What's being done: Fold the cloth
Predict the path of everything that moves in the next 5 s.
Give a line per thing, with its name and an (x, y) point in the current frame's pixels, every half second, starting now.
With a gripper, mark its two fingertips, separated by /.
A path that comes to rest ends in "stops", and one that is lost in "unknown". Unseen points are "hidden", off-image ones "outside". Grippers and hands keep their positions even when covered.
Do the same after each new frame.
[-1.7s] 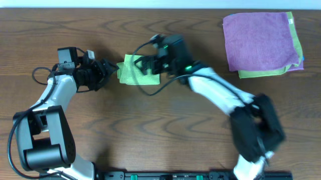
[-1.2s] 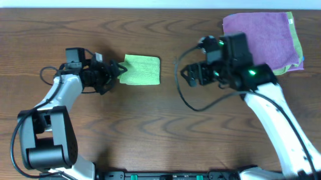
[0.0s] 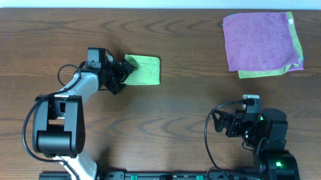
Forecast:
small folded green cloth: (140, 70) (144, 68) (144, 63) (131, 46) (118, 29) (107, 16) (103, 23) (98, 30) (96, 34) stops
robot's left gripper: (125, 84)/(137, 68) (128, 84)/(140, 69) (138, 76)/(142, 71) (135, 50)/(135, 49) (101, 13)/(101, 13) (105, 20)/(105, 19) (90, 33)/(91, 33) (79, 45)/(92, 31) (76, 55)/(90, 42) (74, 53)/(95, 45) (70, 63)/(94, 55)

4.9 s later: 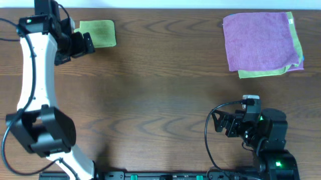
robot's left gripper: (72, 58)/(95, 50) (59, 76)/(87, 68) (66, 88)/(92, 82) (74, 109)/(100, 106) (80, 121)/(105, 122) (85, 123)/(109, 127) (79, 126)/(104, 126) stops
robot's right gripper: (213, 111)/(234, 112) (213, 111)/(234, 112) (213, 111)/(234, 112) (213, 111)/(234, 112) (213, 111)/(234, 112) (213, 111)/(234, 112) (213, 111)/(234, 112) (213, 111)/(234, 112) (217, 114)/(240, 114) (215, 124)/(239, 122) (216, 126)/(240, 122)

